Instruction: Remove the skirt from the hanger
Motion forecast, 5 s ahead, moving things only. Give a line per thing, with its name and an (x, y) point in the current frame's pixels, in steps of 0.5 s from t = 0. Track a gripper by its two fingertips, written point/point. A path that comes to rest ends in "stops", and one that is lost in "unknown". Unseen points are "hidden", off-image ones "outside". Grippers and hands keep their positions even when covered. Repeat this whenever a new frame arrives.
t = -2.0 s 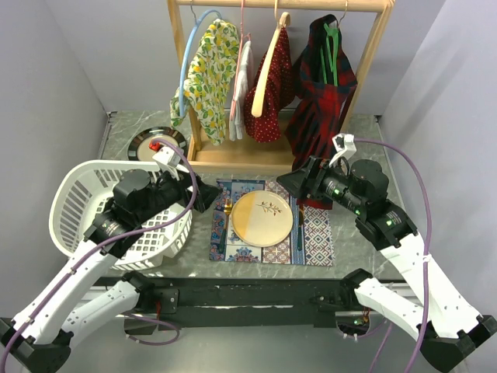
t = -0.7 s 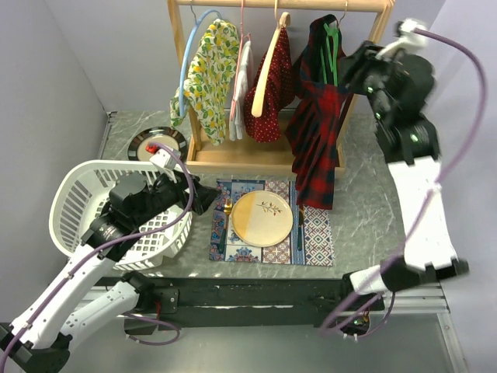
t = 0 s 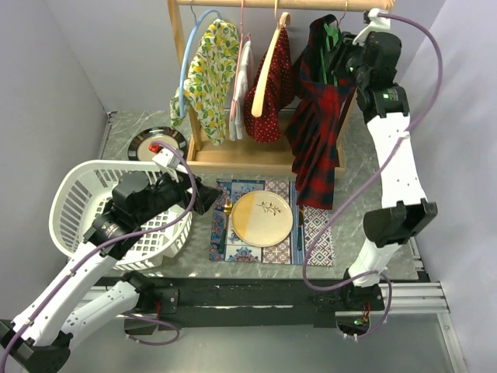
red plaid skirt: (319, 111) (316, 110) (317, 108) (327, 121) (323, 171) (320, 171) (321, 165) (317, 147) (274, 155) (188, 149) (154, 163)
green hanger: (332, 62) (329, 59) (333, 53) (340, 70) (344, 117) (347, 120) (353, 121) (372, 123) (370, 159) (355, 153) (359, 138)
robot's left gripper: (201, 179)/(222, 190) (201, 179)/(222, 190) (198, 178)/(219, 188) (206, 167)/(225, 177) (264, 177)/(280, 196) (310, 188)/(331, 214) (320, 209)/(321, 210) (285, 207)/(285, 207) (225, 129)/(225, 129) (140, 101)/(140, 101) (104, 83)/(104, 83)
robot's right gripper: (325, 57)/(338, 58) (330, 58)/(330, 58) (337, 50)/(337, 50) (343, 78)/(343, 78) (344, 119)/(344, 119) (346, 119)/(346, 119) (352, 117)/(352, 117) (375, 111)/(375, 111) (376, 165)/(376, 165) (366, 160)/(366, 160) (374, 153)/(374, 153)

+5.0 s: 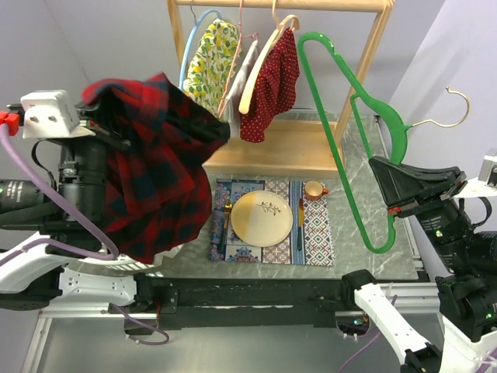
red plaid skirt: (155, 163) (136, 163) (94, 159) (97, 175) (135, 205) (134, 208) (134, 208) (129, 209) (131, 213) stops
green hanger: (359, 138) (363, 131) (354, 134) (352, 134) (347, 138) (347, 139) (346, 141) (346, 137) (346, 119) (336, 92) (332, 64)
robot's left gripper: (108, 85)/(108, 85) (74, 60)/(74, 60) (25, 59)/(25, 59) (53, 94)/(53, 94) (113, 170)/(113, 170) (101, 212)/(113, 197) (73, 176)/(92, 148) (134, 221)/(143, 204) (107, 187)/(119, 161) (137, 175)/(161, 165) (152, 175)/(176, 174)
robot's right gripper: (375, 155)/(375, 155) (375, 146)/(375, 146) (364, 145)/(364, 145) (362, 145)/(362, 145) (355, 147)/(355, 147) (353, 147)/(353, 147) (355, 147)/(355, 147) (352, 143)/(352, 143) (354, 120)/(354, 120) (337, 86)/(337, 86) (332, 59)/(332, 59)

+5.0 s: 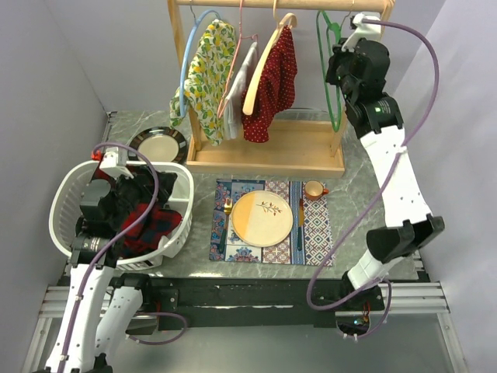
red polka-dot skirt: (271, 87) (271, 87) (271, 87) (271, 87) (271, 86) (270, 83) (270, 89) (280, 77) (277, 74) (290, 79) (291, 103)
beige hanger: (267, 57) (267, 57) (267, 57) (267, 57) (267, 56) (266, 53) (266, 54) (263, 53) (264, 53) (273, 60) (286, 79)
robot's left gripper: (151, 175)/(175, 174) (150, 176)/(175, 175) (148, 175)/(173, 174) (148, 177)/(173, 175) (148, 177)/(173, 175) (148, 176)/(173, 175) (148, 176)/(173, 175) (146, 176)/(171, 174) (145, 172)/(170, 171) (148, 159)/(173, 164) (166, 136)/(187, 148)
robot's right gripper: (333, 60)/(333, 60) (331, 54)/(331, 54) (326, 53)/(342, 55) (318, 63)/(335, 70) (266, 73)/(279, 81) (250, 69)/(255, 72) (246, 62)/(253, 67) (244, 59)/(246, 60) (252, 57)/(252, 57) (260, 65)/(261, 65) (272, 94)/(272, 94)

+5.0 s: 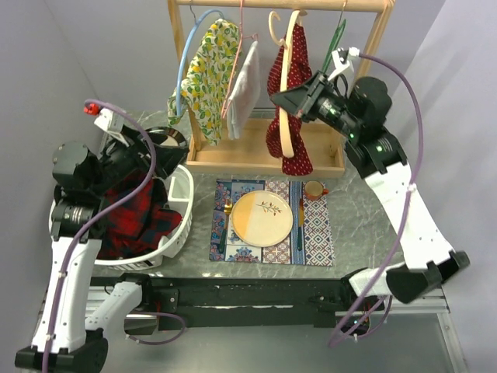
red polka-dot skirt: (291, 105) (288, 115) (284, 126) (273, 128) (259, 130) (111, 182) (146, 203) (134, 211) stops
beige hanger: (287, 81) (292, 98) (297, 115) (303, 114) (311, 114) (315, 112) (317, 112) (318, 113) (312, 113) (307, 115) (302, 112)
robot's left gripper: (167, 136)/(188, 148) (220, 145)/(234, 171) (268, 159)/(280, 189) (281, 171)/(281, 171) (210, 146)/(210, 146) (70, 128)/(70, 128) (132, 148)/(132, 148) (80, 186)/(84, 182) (77, 213)/(87, 185) (87, 195)/(99, 170) (117, 219)/(126, 197)
robot's right gripper: (272, 96)/(273, 96) (277, 126)/(277, 126) (285, 141)/(285, 141) (285, 143)/(285, 143) (294, 141)/(294, 141) (296, 137)/(296, 137) (297, 140)/(298, 140) (298, 141)/(299, 141) (293, 140)/(294, 140) (290, 140)/(290, 140) (285, 136)/(286, 136)

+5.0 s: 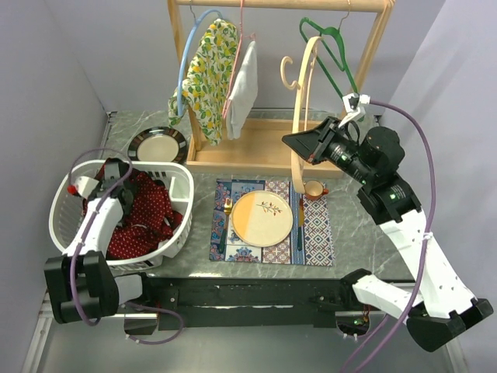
beige hanger: (301, 112) (279, 86) (280, 63) (284, 61) stops
robot's left gripper: (116, 218)/(125, 196) (106, 184)/(122, 158) (123, 161)/(151, 152) (130, 161)/(158, 156) (133, 162)/(161, 158) (141, 161)/(168, 160) stops
robot's right gripper: (285, 136)/(285, 136) (266, 107)/(267, 107) (270, 64)/(270, 65) (274, 58)/(274, 58) (287, 72)/(289, 82) (291, 90)/(300, 96) (246, 85)/(259, 91) (228, 72)/(242, 78) (223, 70)/(230, 73) (216, 70)/(222, 74) (214, 66)/(220, 69)

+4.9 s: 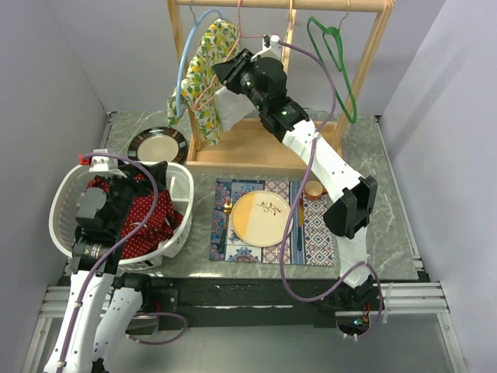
white cloth: (239, 93) (239, 93) (246, 80) (257, 85) (260, 111) (267, 112) (260, 111) (257, 130) (202, 163) (120, 202) (141, 214)
pink wire hanger: (233, 61) (233, 61) (237, 54) (250, 65) (258, 98) (269, 109) (269, 112) (281, 116) (279, 129) (279, 133) (280, 134)
robot's left gripper: (138, 163)/(165, 161) (140, 163)/(167, 162) (139, 162)/(166, 162) (154, 150)/(180, 158) (211, 145)/(229, 170) (244, 152)/(259, 178) (253, 155)/(260, 167) (240, 159)/(240, 159) (146, 126)/(146, 126) (125, 138)/(125, 138) (113, 193)/(114, 192)
robot's right gripper: (215, 67)/(220, 70) (213, 63)/(216, 65) (218, 60)/(218, 60) (236, 72)/(236, 72) (247, 111)/(247, 111) (257, 122)/(257, 122) (256, 125)/(256, 125) (270, 127)/(270, 127) (267, 142)/(267, 142) (268, 143)/(268, 143) (270, 147)/(270, 147)

